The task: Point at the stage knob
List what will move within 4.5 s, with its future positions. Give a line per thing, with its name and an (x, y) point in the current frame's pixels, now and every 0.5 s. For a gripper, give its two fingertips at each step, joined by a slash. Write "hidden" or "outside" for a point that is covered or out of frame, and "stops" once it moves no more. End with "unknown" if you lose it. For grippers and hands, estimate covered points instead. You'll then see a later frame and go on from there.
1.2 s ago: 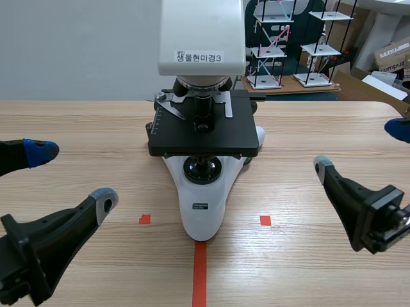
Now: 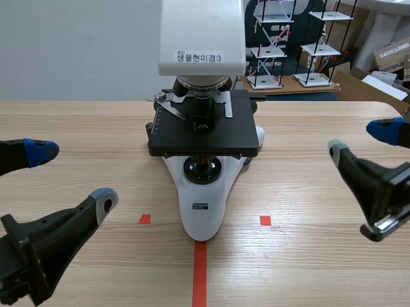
robot's right gripper: (348, 147)/(382, 130) (312, 100)/(313, 100) (294, 112)/(294, 112) (293, 146)/(293, 146) (266, 135)/(266, 135) stops

